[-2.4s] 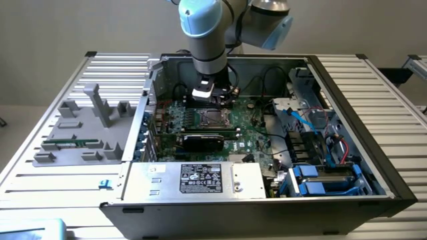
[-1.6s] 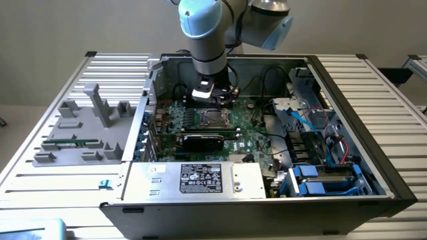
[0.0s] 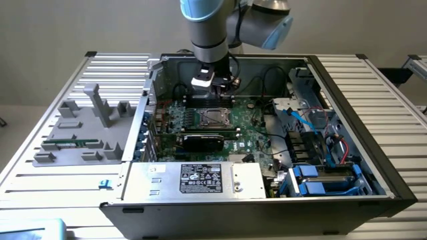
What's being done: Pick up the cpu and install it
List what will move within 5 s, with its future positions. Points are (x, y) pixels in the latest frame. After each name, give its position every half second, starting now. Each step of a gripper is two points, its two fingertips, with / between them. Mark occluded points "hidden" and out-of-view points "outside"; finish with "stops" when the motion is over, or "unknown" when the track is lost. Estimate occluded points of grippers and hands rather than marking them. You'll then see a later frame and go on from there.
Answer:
gripper: (219, 99)/(219, 99) (219, 99)/(219, 99) (218, 100)/(218, 100) (215, 102)/(215, 103) (213, 104)/(213, 104) (212, 103)/(212, 103) (211, 102)/(211, 102) (210, 100)/(210, 100) (210, 98)/(210, 98) stops

